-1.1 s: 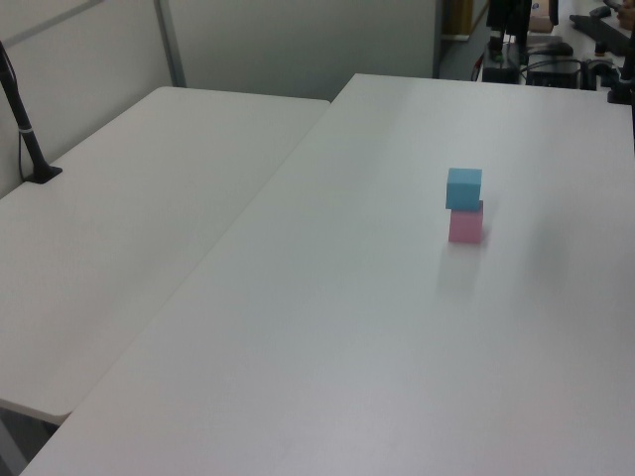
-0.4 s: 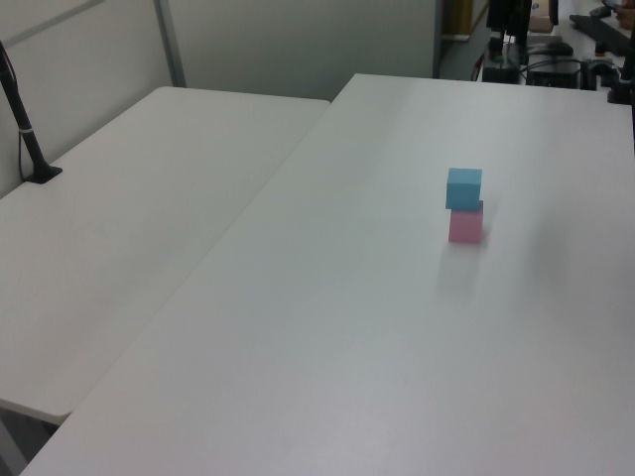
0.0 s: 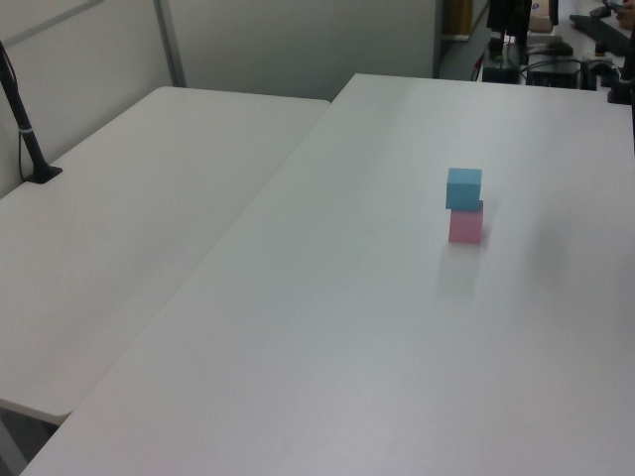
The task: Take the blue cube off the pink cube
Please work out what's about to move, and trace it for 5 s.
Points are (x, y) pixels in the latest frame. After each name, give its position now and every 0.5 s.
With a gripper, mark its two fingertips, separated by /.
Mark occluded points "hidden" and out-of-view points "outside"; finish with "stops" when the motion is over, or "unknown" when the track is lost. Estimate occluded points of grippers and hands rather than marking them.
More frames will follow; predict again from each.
blue cube: (463, 189) (463, 189) (463, 189) (463, 189) (463, 189) (463, 187) (463, 180) (467, 154) (469, 155) (479, 152) (502, 167)
gripper: (512, 36)/(496, 51) (494, 67)/(493, 83) (484, 126)/(486, 143) (473, 161)/(473, 180) (469, 162)/(467, 183) (469, 172)/(467, 188) (468, 167)/(466, 179) (473, 142)/(471, 154) (459, 146)/(457, 158) (479, 136)/(478, 149) (509, 151)/(509, 165)

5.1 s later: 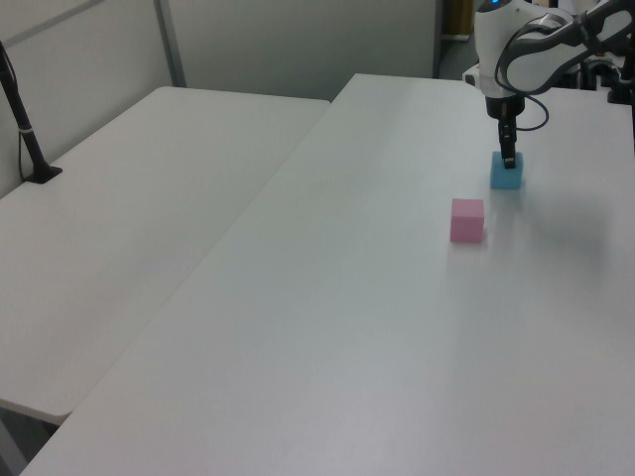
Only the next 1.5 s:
gripper: (510, 149)/(510, 167) (512, 134)/(511, 158) (519, 73)/(509, 86) (500, 50)/(479, 67)

